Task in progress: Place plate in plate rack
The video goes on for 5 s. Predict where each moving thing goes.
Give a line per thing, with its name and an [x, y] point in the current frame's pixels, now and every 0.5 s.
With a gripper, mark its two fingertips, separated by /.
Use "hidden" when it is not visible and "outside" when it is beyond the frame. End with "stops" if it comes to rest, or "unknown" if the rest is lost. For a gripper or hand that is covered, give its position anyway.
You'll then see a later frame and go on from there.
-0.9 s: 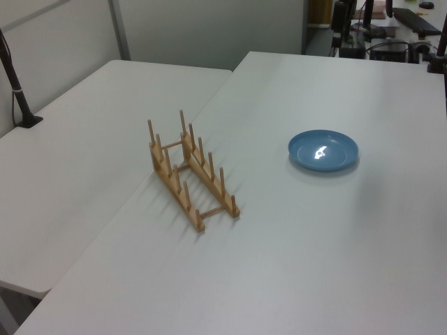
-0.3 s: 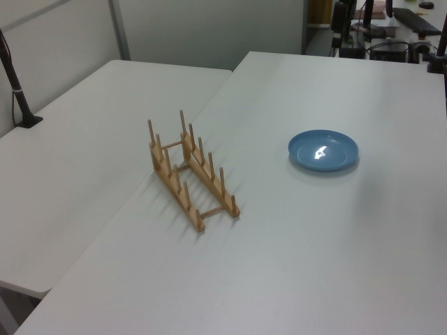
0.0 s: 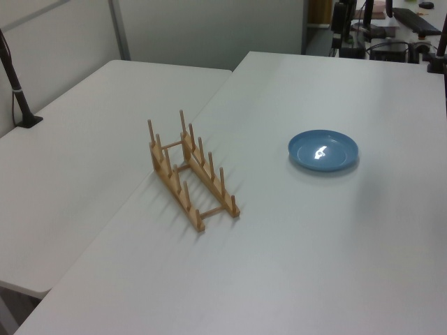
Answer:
blue plate: [323, 151] [323, 151] [323, 151] [323, 151] [323, 151] [323, 151] [321, 150] [314, 147] [297, 127] [270, 89] [235, 65]
gripper: [344, 37]/[336, 48] [355, 53]/[339, 66] [360, 98]/[341, 114] [362, 101]/[350, 117] [355, 115]/[346, 131] [351, 125]/[340, 138] [340, 137]/[335, 142] [331, 135]/[329, 137] [314, 106]/[314, 107] [289, 67]/[288, 68] [253, 42]/[252, 43]

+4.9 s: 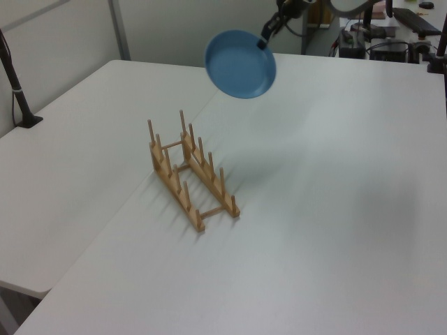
blue plate: [240, 64] [215, 67] [200, 87] [184, 80] [176, 93] [173, 103] [177, 116] [183, 128] stops
gripper: [260, 46]/[260, 46] [236, 42]/[235, 43] [224, 61]/[223, 62] [208, 55]/[207, 56] [202, 68]/[201, 70] [199, 77]/[198, 78] [198, 88]/[197, 89] [204, 82]/[193, 95] [212, 58]/[192, 68] [247, 44]/[221, 48] [348, 26]/[316, 33]

